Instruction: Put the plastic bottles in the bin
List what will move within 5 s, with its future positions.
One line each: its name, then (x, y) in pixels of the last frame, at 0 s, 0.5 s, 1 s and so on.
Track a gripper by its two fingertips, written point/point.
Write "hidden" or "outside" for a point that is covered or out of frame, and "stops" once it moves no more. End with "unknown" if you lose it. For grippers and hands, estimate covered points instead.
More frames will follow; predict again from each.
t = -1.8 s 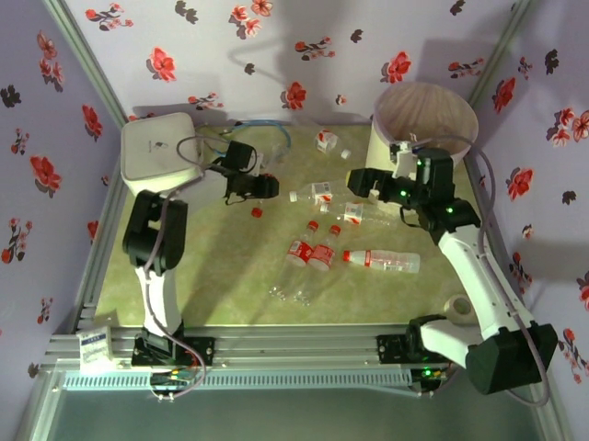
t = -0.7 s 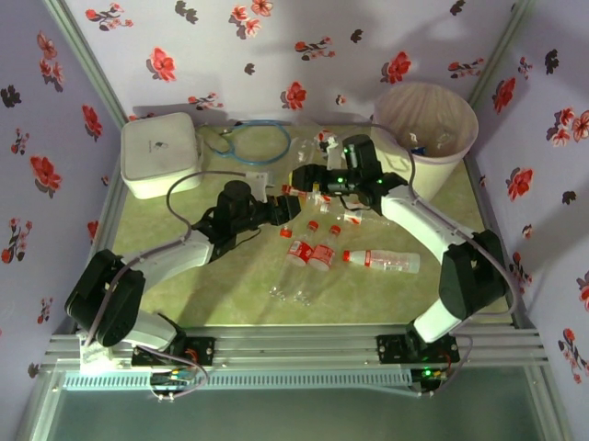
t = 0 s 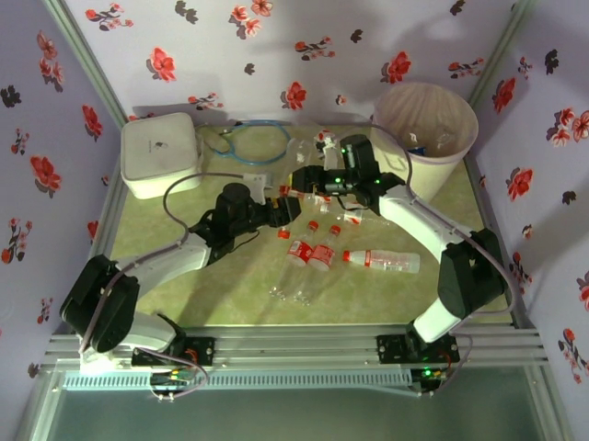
clear cola bottle with red label: (294, 184) (331, 128) (419, 86) (424, 118) hidden hidden hidden (412, 131) (412, 131) (412, 131) hidden
clear cola bottle with red label: (294, 263) (294, 263) (294, 263) (294, 263) (294, 263) (294, 263) (294, 263) (294, 263) (294, 263) (293, 263) (282, 244)
robot's left gripper: (287, 196)/(302, 196) (267, 197)/(286, 197) (253, 206)/(274, 206) (247, 210)/(268, 209) (245, 214)/(268, 213) (248, 215)/(272, 213) (248, 213)/(273, 212) (258, 218)/(283, 217) (286, 254)/(308, 264) (283, 267)/(301, 275) (275, 260)/(289, 264)
robot's right gripper: (289, 177)/(299, 178) (319, 126)/(331, 126) (428, 66)/(447, 67) (413, 113)/(427, 112) (404, 144)/(416, 144) (402, 143)/(424, 143) (411, 121)/(448, 125) (420, 98)/(461, 105) (413, 109)/(450, 118) (409, 110)/(446, 118) (394, 114)/(426, 121)

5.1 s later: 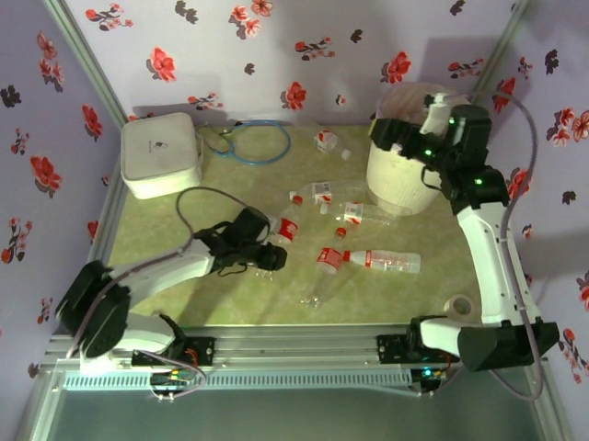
clear cola bottle with red label: (280, 240) (246, 187) (267, 186) (269, 187) (299, 172) (367, 134) (435, 95) (433, 118) hidden (430, 130) (429, 130)
robot's left gripper: (270, 248)/(283, 252) (244, 206)/(255, 206) (267, 202)/(276, 202) (270, 202)/(279, 203) (270, 203)/(283, 203) (266, 199)/(284, 201) (263, 204)/(281, 206) (255, 206)/(274, 208) (255, 209)/(275, 211) (258, 213)/(278, 214) (258, 214)/(278, 214)
robot's right gripper: (374, 118)/(402, 122) (282, 165)/(298, 161) (264, 179)/(278, 179) (265, 182)/(280, 182) (269, 182)/(279, 182) (327, 114)/(340, 113) (440, 72)/(458, 75) (425, 129)/(438, 129) (415, 133)/(444, 134) (427, 104)/(467, 108) (354, 94)/(393, 86)

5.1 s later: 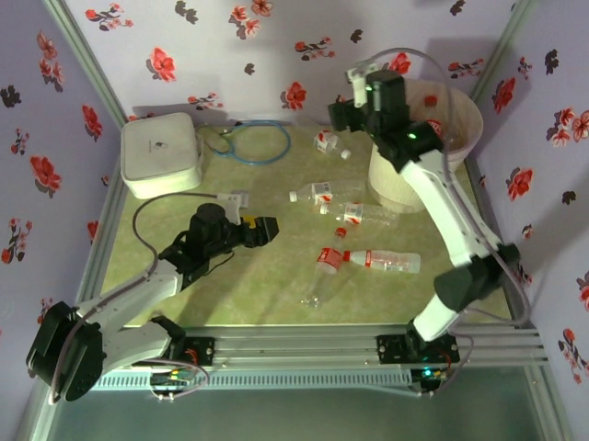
clear bottle with white cap: (322, 139) (322, 139) (322, 139) (321, 138) (354, 114) (388, 89) (417, 72) (433, 85) (449, 98) (448, 105) (447, 112)
robot's right gripper: (337, 97)/(374, 86) (315, 128)/(343, 115) (314, 138)/(340, 128) (315, 144)/(336, 137) (313, 142)/(326, 136) (323, 98)/(339, 92) (432, 94)/(455, 96) (446, 114)/(466, 119) (443, 108)/(463, 115) (435, 109)/(469, 121) (442, 88)/(463, 93)

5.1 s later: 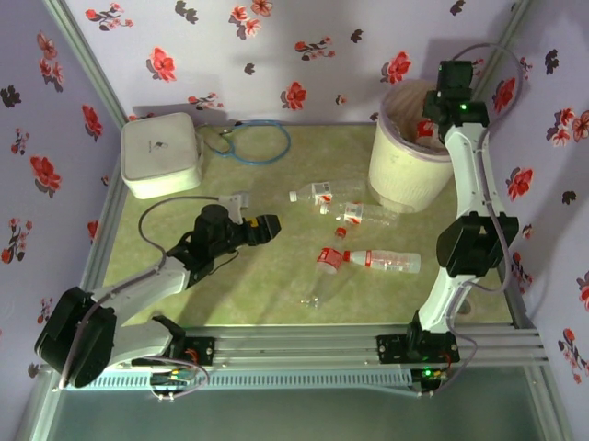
clear cola bottle with red label: (325, 269) (325, 269) (325, 269) (325, 269) (325, 270) (326, 272) (299, 240) (283, 203) (289, 189) (307, 184) (365, 141)
clear bottle with white cap: (446, 114) (449, 118) (450, 118) (449, 119) (448, 120) (448, 120) (442, 120) (437, 121) stops
whitish bottle with red cap: (384, 261) (384, 261) (384, 261) (384, 261) (384, 261) (392, 262) (397, 259) stops
robot's left gripper: (260, 215)/(279, 213) (258, 217)/(277, 215) (261, 218)/(281, 216) (296, 227)/(320, 236) (318, 259)/(342, 276) (312, 279)/(330, 292) (287, 255)/(302, 262) (276, 211)/(290, 213) (292, 206)/(303, 208) (297, 209)/(309, 212) (280, 207)/(298, 212)
robot's right gripper: (438, 98)/(456, 102) (438, 110)/(450, 114) (428, 104)/(450, 112) (423, 113)/(459, 126) (408, 125)/(439, 138) (407, 124)/(438, 138) (389, 124)/(415, 134) (312, 166)/(329, 165) (288, 181)/(304, 178) (287, 181)/(297, 180) (341, 109)/(354, 109)

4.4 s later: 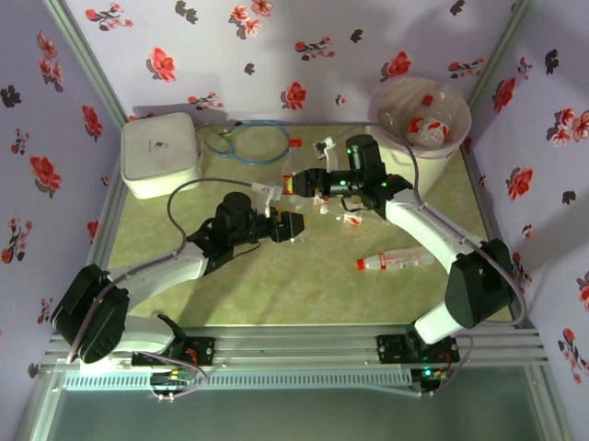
clear cola bottle with red label: (418, 127) (418, 127) (418, 127) (421, 127) (425, 128) (430, 129) stops
clear cola bottle with red label: (295, 192) (353, 150) (411, 107) (428, 96) (416, 107) (405, 118) stops
clear bottle with white cap: (437, 122) (437, 122) (437, 122) (441, 123) (447, 123) (453, 124) stops
whitish bottle with red cap: (397, 257) (397, 257) (397, 257) (397, 257) (397, 257) (397, 257) (397, 257) (397, 257) (397, 257) (396, 257) (388, 230)
robot's left gripper: (298, 209)/(308, 212) (283, 208)/(301, 213) (275, 212)/(294, 216) (273, 212)/(292, 215) (273, 215)/(293, 218) (275, 217)/(295, 219) (277, 215)/(298, 217) (276, 213)/(297, 213) stops
robot's right gripper: (287, 182)/(297, 181) (313, 138)/(325, 136) (442, 52)/(459, 58) (420, 85)/(433, 91) (412, 89)/(438, 103) (431, 69)/(458, 84) (408, 114)/(434, 121) (394, 211)/(424, 228) (395, 242)/(415, 268) (392, 240)/(404, 262) (395, 239)/(403, 252)

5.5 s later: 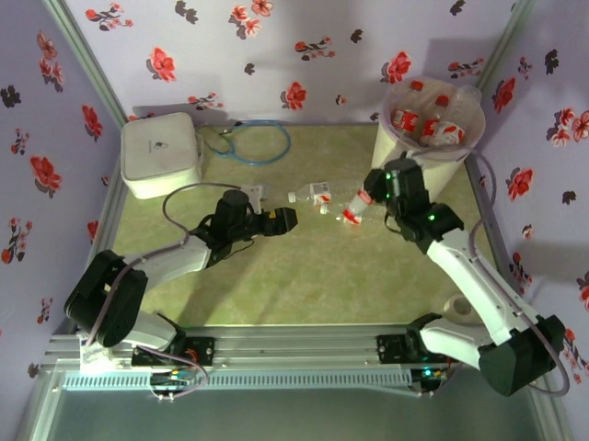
whitish bottle with red cap: (375, 186) (423, 88) (419, 107) (417, 119) (411, 131) (405, 132) stops
robot's left gripper: (278, 210)/(297, 208) (270, 208)/(288, 207) (264, 211)/(283, 210) (263, 212)/(283, 210) (262, 213)/(282, 211) (261, 213)/(281, 211) (261, 214)/(281, 212) (270, 214)/(290, 211) (270, 212)/(290, 209) (267, 211)/(287, 207) (264, 213)/(284, 208)
robot's right gripper: (373, 169)/(385, 176) (421, 67)/(438, 72) (426, 81)/(441, 85) (422, 107)/(436, 110) (414, 108)/(434, 116) (411, 84)/(446, 98) (390, 92)/(426, 104) (353, 168)/(381, 183) (354, 193)/(368, 218) (355, 198)/(365, 224) (363, 199)/(369, 222)

